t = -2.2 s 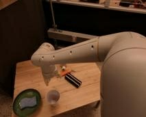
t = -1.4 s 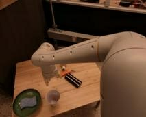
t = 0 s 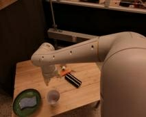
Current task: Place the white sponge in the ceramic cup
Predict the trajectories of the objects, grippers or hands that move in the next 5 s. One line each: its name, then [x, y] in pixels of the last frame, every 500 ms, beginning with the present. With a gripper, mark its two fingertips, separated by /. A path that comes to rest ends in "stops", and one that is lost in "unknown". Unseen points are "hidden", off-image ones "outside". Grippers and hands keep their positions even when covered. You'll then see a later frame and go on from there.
robot's right gripper: [46, 84]/[59, 76] [46, 84]/[59, 76] [46, 84]/[59, 76] [46, 84]/[59, 76] [42, 84]/[55, 74] [25, 87]/[34, 74] [17, 86]/[23, 73] [23, 97]/[22, 83] [24, 101]/[21, 87] [26, 106]/[22, 92] [28, 106]/[25, 92]

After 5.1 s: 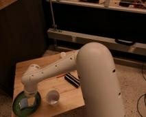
grey-white wavy sponge: [28, 103] [28, 103] [28, 103] [28, 103] [28, 102] [27, 100] [23, 97] [24, 95] [31, 95] [38, 94] [39, 93]
robot's right gripper: [28, 106]/[26, 92] [28, 109]/[26, 95] [28, 110]/[26, 97] [25, 108]/[23, 96] [24, 108]/[22, 96] [24, 103]/[23, 100] [18, 98]/[18, 97] [15, 93]/[15, 92] [27, 92]/[27, 91] [34, 89]/[34, 87] [38, 83]/[39, 82]

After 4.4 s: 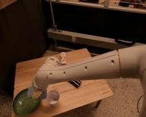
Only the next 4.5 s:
grey-white wavy sponge: [37, 94] [39, 93] [41, 92] [43, 91] [45, 94] [47, 97] [48, 98] [49, 97] stops
robot's right gripper: [33, 90]/[33, 89] [37, 84]/[38, 83] [39, 84]/[39, 83] [40, 85]/[41, 84] [43, 89]/[43, 88] [44, 92]/[45, 91] [45, 92]/[46, 91] [45, 92]/[46, 91] [46, 95]/[47, 90] [45, 101]/[47, 85]

